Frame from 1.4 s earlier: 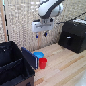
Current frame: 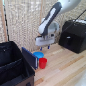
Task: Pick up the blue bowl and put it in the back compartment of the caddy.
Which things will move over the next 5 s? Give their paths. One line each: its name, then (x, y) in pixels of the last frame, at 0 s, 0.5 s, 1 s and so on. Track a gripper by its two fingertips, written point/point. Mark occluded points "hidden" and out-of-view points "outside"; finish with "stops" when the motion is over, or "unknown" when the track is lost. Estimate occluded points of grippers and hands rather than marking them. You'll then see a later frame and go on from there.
blue bowl: (38, 56) (38, 56) (39, 56) (39, 55) (37, 46) (35, 37) (32, 30) (22, 32) (13, 35) (3, 41) (1, 50)
gripper: (48, 48)/(42, 49) (48, 54)/(42, 55) (47, 57)/(42, 58) (44, 55)/(44, 55) (45, 45)/(45, 45) (45, 36)/(44, 36) (39, 30)/(39, 30) (30, 31)/(30, 31) (19, 34)/(19, 34) (8, 40)/(8, 40) (5, 47)/(4, 47)

